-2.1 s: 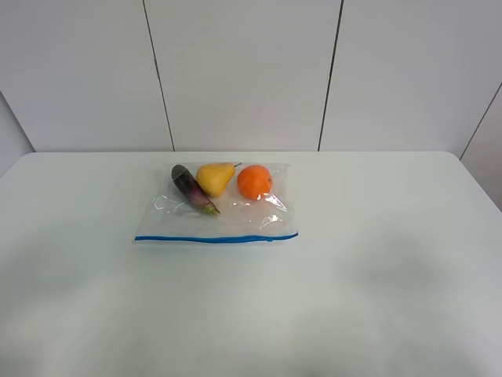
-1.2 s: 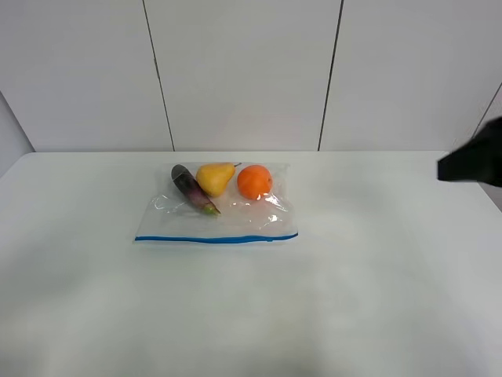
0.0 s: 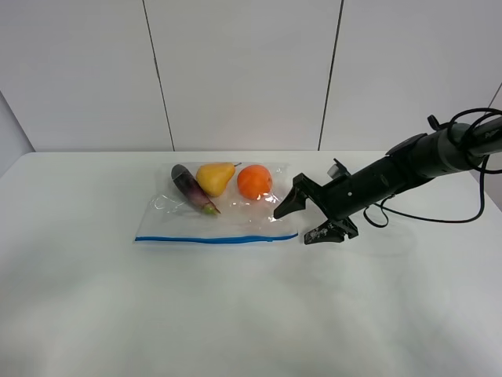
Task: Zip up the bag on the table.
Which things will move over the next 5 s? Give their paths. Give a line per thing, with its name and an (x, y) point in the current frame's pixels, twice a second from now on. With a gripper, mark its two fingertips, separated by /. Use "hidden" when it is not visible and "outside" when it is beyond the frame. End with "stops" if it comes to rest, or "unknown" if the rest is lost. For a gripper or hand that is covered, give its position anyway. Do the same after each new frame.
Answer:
clear zip bag with produce: (218, 204) (218, 204) (218, 204) (218, 204) (218, 204) (217, 203) (215, 179) (215, 180) (213, 175) stops
right gripper: (275, 218)/(304, 243) (278, 226)/(299, 243) (282, 229)/(295, 239) (283, 233)/(294, 242) (284, 233)/(291, 240) (284, 230)/(287, 234) (276, 187)/(278, 192) (276, 188)/(279, 193) (273, 179)/(275, 184) stops

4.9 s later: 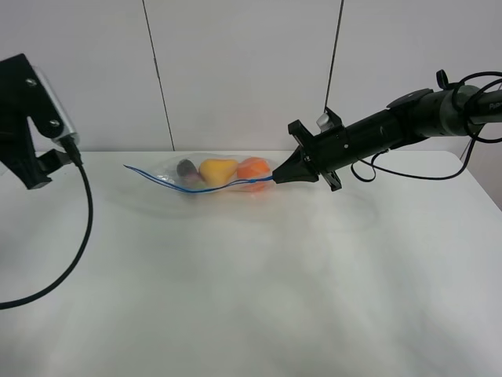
left gripper: (31, 90)/(69, 158) (161, 117)/(184, 201) (231, 137)/(245, 201) (247, 156)/(256, 198) (254, 164)/(263, 191) (256, 168)/(266, 189) (258, 166)/(268, 184) (258, 170)/(263, 179) (247, 173)/(251, 180) (198, 161)/(202, 166) (152, 151)/(157, 156)

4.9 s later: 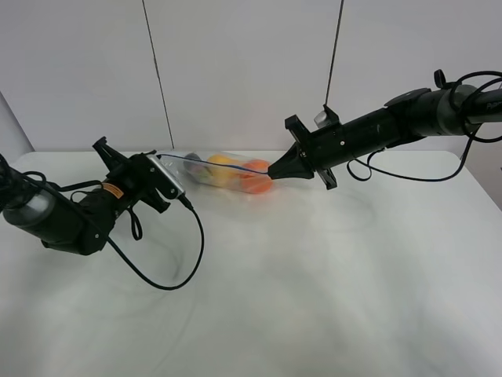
left gripper: (156, 152)/(161, 156) (131, 147)/(135, 152) (112, 137)/(140, 160) (62, 156)/(95, 159) (54, 174)/(91, 172) (57, 193)/(98, 189) (60, 211)/(104, 206) outside outside outside outside

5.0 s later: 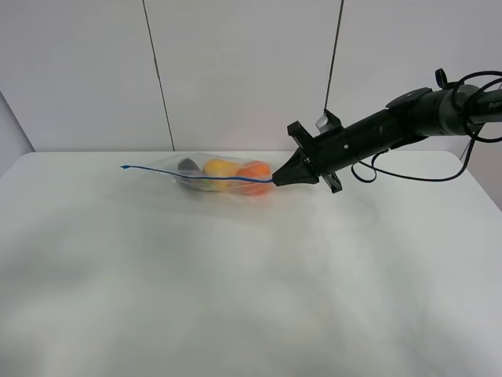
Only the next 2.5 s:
clear zip bag with produce: (214, 174) (214, 176) (217, 201) stops
right gripper: (272, 180)/(275, 185) (273, 183)/(282, 190) (295, 174)/(337, 185) (340, 182)/(390, 189) (385, 190)/(442, 192) (421, 236)/(490, 236)

